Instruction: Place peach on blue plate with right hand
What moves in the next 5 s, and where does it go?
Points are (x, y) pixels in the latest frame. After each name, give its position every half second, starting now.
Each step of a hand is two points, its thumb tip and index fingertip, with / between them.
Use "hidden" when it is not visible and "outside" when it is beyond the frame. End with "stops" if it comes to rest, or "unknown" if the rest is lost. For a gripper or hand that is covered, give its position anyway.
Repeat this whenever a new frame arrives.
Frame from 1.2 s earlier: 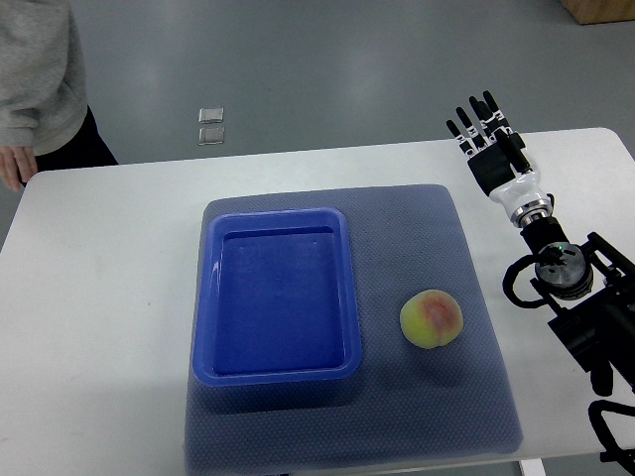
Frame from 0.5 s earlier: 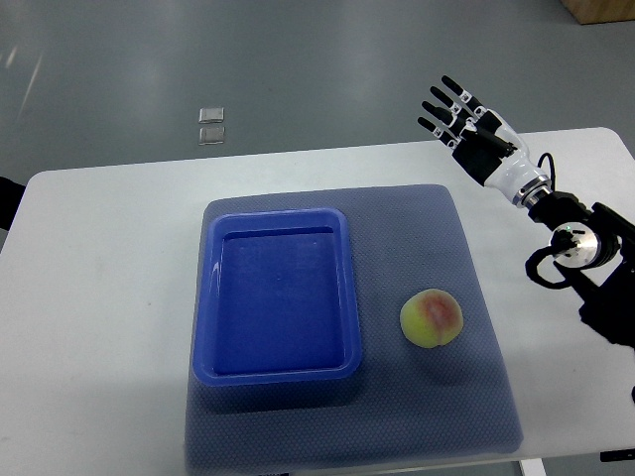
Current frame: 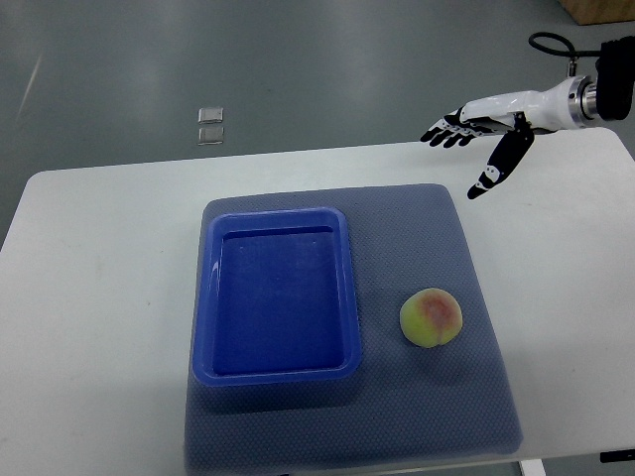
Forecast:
yellow-red peach: (432, 318) (432, 318) (432, 318) (432, 318) (426, 278) (391, 200) (280, 221) (274, 277) (282, 285) stops
black and white robot hand: (471, 195)/(425, 139) (464, 251)/(413, 196) (456, 306)/(401, 254) (452, 337)/(398, 287) (443, 300)/(396, 258) (409, 222)/(359, 181) (297, 241)/(252, 200) (287, 294)/(251, 257) (280, 262)/(232, 211) (371, 182)/(327, 132) (491, 96)/(456, 52)

